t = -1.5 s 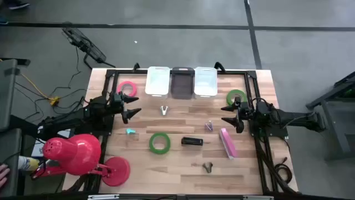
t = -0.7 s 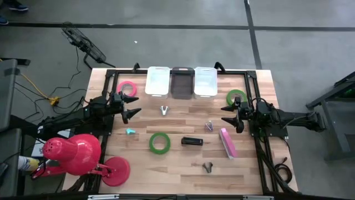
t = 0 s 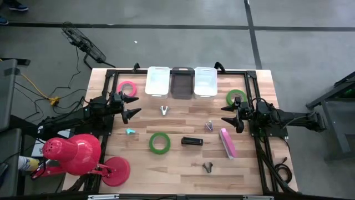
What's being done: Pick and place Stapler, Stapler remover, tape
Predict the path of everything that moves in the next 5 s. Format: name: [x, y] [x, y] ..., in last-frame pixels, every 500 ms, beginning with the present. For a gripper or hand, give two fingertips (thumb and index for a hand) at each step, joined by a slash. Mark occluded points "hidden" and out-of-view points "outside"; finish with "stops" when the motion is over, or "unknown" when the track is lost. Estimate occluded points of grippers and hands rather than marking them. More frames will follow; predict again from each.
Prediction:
robot's right gripper: [221, 118]/[221, 109] [221, 118]/[221, 109] [221, 118]/[221, 109] [221, 118]/[221, 109] [221, 116]/[221, 108] [221, 115]/[221, 108] [226, 105]/[230, 98] [229, 92]/[236, 88] [234, 93]/[241, 87] [235, 94]/[243, 91] [229, 99]/[238, 97]

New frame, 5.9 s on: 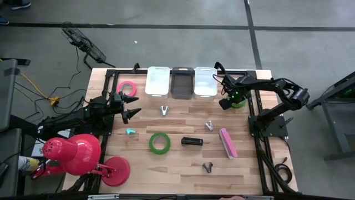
green tape roll: [237, 99] [239, 100] [240, 96] [230, 79] [219, 79] [208, 79] [202, 79] [211, 81] [213, 83] stops
hand on the right: outside [223, 198]/[243, 198] [220, 196]/[245, 196] [220, 189]/[245, 191] [220, 184]/[245, 186] [220, 179]/[246, 182] [226, 177]/[249, 179] [250, 189]/[261, 182] [249, 188]/[262, 183] [248, 189]/[267, 186] [248, 189]/[272, 187]
robot's right gripper: [229, 107]/[235, 103] [232, 106]/[234, 104] [232, 101]/[234, 100] [226, 88]/[227, 86] [206, 84]/[206, 82] [196, 82]/[197, 82] [198, 77]/[199, 77] [208, 79]/[208, 80] [211, 82]/[211, 82] stops

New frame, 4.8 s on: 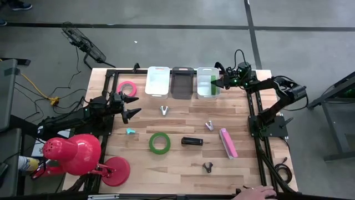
green tape roll: [214, 85] [214, 84] [214, 83] [215, 81] [215, 79] [208, 80] stops
hand on the right: [248, 189]/[272, 187] [247, 188]/[271, 187] [241, 182]/[265, 181] [234, 176]/[258, 176] [229, 176]/[253, 176] [225, 177]/[248, 177] [221, 182]/[244, 182] [222, 190]/[241, 191] outside outside outside
robot's right gripper: [210, 82]/[211, 83] [210, 81]/[211, 82] [207, 80]/[209, 81] [210, 81]/[212, 80] [212, 81]/[216, 79] [209, 83]/[214, 80] [208, 85]/[213, 82] [207, 87]/[211, 82] [209, 90]/[211, 82] [214, 92]/[217, 84] [215, 92]/[218, 82]

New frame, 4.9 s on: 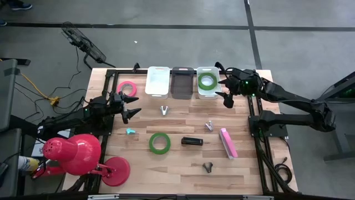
robot's left gripper: [139, 99]/[142, 109] [139, 98]/[141, 107] [133, 90]/[138, 95] [129, 91]/[136, 94] [129, 93]/[136, 96] [129, 95]/[136, 99] [129, 93]/[134, 99] [126, 95]/[132, 101] [127, 99]/[131, 104] stops
robot's right gripper: [215, 92]/[218, 83] [216, 86]/[220, 77] [218, 84]/[223, 76] [217, 84]/[222, 76] [217, 85]/[221, 77] stops

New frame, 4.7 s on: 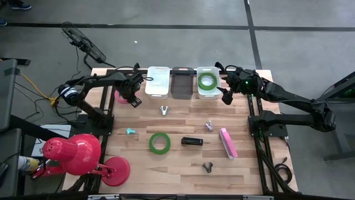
pink tape roll: [124, 94] [125, 94] [126, 91] [133, 76] [148, 62] [170, 61] [180, 60] [184, 61] [187, 64] [190, 67] [190, 67]
robot's left gripper: [128, 101]/[130, 103] [129, 100]/[131, 102] [132, 94]/[134, 96] [139, 80]/[140, 82] [153, 67]/[154, 69] [175, 67]/[175, 70] [183, 68]/[183, 71] [187, 69]/[186, 72] [192, 74]/[191, 77] stops
robot's right gripper: [217, 87]/[221, 79] [217, 87]/[221, 79] [217, 87]/[221, 79] [217, 88]/[221, 79] [216, 87]/[220, 80] [213, 82]/[218, 75] [206, 79]/[210, 72] [206, 69]/[209, 62] [197, 64]/[200, 55] [191, 64]/[194, 56] [191, 61]/[193, 55]

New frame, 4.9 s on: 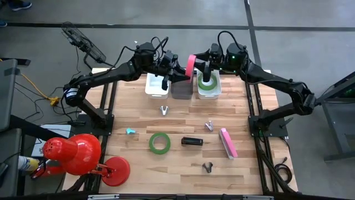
pink tape roll: [190, 67] [190, 67] [190, 67] [192, 67] [199, 64] [209, 60] [209, 69] [209, 76] [209, 78] stops
robot's left gripper: [191, 75]/[191, 78] [191, 75]/[190, 78] [191, 75]/[190, 79] [189, 71]/[188, 76] [173, 61]/[173, 66] [165, 60]/[166, 65] [164, 62]/[165, 67] [163, 63]/[165, 68] stops
robot's right gripper: [191, 62]/[193, 56] [191, 61]/[192, 57] [191, 60]/[192, 58] [193, 60]/[194, 58] [202, 58]/[203, 57] [212, 57]/[214, 55] [213, 66]/[214, 65] [213, 73]/[214, 71] [213, 76]/[214, 74] [211, 77]/[215, 74] [211, 69]/[216, 65]

